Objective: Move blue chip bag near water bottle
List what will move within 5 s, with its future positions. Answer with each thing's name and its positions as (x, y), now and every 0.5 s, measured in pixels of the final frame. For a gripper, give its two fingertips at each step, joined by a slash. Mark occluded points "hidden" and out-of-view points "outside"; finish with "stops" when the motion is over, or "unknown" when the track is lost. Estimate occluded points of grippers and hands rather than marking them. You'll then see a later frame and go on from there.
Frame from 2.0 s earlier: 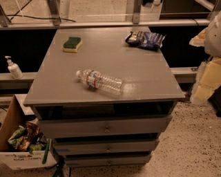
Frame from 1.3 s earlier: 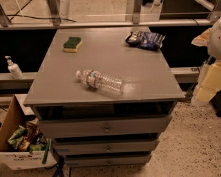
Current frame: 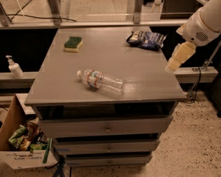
robot gripper: (168, 71)/(177, 31) (162, 67)/(174, 32) (159, 68)/(173, 36) (153, 66)/(170, 38) (146, 60)/(165, 35) (144, 56)/(163, 35) (144, 54)/(161, 37) (144, 50)/(159, 37) (144, 49)/(157, 37) (146, 47)/(156, 37) (148, 46)/(155, 38)

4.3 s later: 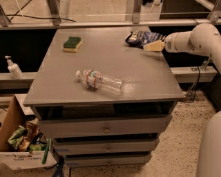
blue chip bag: (145, 40) (145, 40) (146, 40) (146, 40) (143, 41) (140, 47) (141, 55) (145, 63) (145, 68) (144, 72) (141, 75)
robot gripper: (145, 48)/(157, 37) (147, 46)/(156, 38) (150, 44)/(155, 39) (152, 43)/(154, 39) (150, 42)/(152, 39) (148, 49)/(150, 45) (149, 58)/(151, 54) (152, 69)/(153, 64) (153, 76)/(154, 71) (150, 82)/(152, 77) (146, 85)/(147, 80)

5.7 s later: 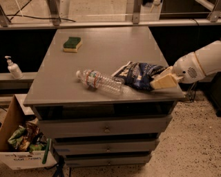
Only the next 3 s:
blue chip bag: (140, 76) (140, 77) (139, 73) (139, 71) stops
robot gripper: (145, 87)/(146, 82) (146, 88)/(147, 82) (150, 91)/(154, 76) (153, 96)/(159, 72) (155, 97)/(160, 71) (162, 95)/(169, 68) (173, 90)/(184, 61)

